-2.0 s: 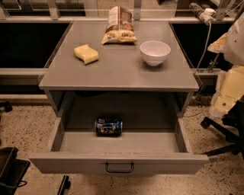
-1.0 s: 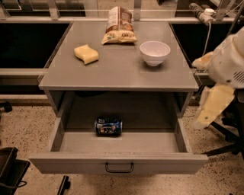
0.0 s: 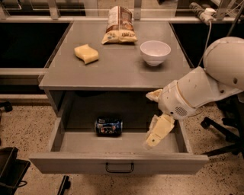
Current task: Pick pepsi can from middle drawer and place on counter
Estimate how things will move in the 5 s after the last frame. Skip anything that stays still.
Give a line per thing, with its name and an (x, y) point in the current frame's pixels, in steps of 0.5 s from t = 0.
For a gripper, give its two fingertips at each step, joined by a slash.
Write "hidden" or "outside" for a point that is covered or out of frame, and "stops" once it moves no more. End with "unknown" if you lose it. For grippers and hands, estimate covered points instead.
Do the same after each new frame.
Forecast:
blue pepsi can: (109, 126) (109, 126) (109, 126) (109, 126) (109, 126) (109, 126) (109, 126) (109, 126) (109, 126) (103, 123) (102, 122)
robot gripper: (147, 147)/(147, 95) (138, 136)/(145, 93) (134, 133)/(145, 93) (130, 132)/(144, 94) (121, 133)/(138, 97) (112, 134)/(132, 99) (105, 138)/(127, 105) (101, 139)/(123, 107) (96, 141)/(120, 108) (96, 135)/(112, 112) (97, 131)/(110, 114)

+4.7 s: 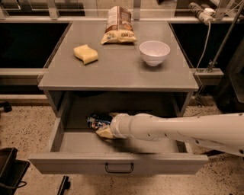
blue pepsi can: (101, 123) (102, 122) (105, 122) (109, 123) (114, 123) (112, 126) (120, 118) (130, 105) (140, 87) (143, 80) (146, 58)
robot gripper: (96, 132)/(110, 114) (97, 131)/(110, 114) (101, 131)/(113, 116) (106, 133)/(118, 117) (112, 134)/(122, 118) (110, 137)/(120, 120) (117, 129)/(127, 111) (128, 117)/(137, 96) (139, 101)/(145, 75) (142, 94)/(148, 69) (149, 71)/(152, 45)

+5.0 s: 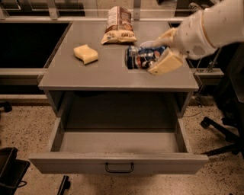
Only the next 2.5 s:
blue pepsi can: (146, 58) (138, 48) (128, 45) (126, 50) (125, 52) (123, 52)
robot gripper: (149, 71)/(152, 45) (140, 59)/(143, 36) (131, 55)/(132, 35) (128, 59)/(129, 41) (127, 61)/(127, 43) (125, 60)/(126, 42)

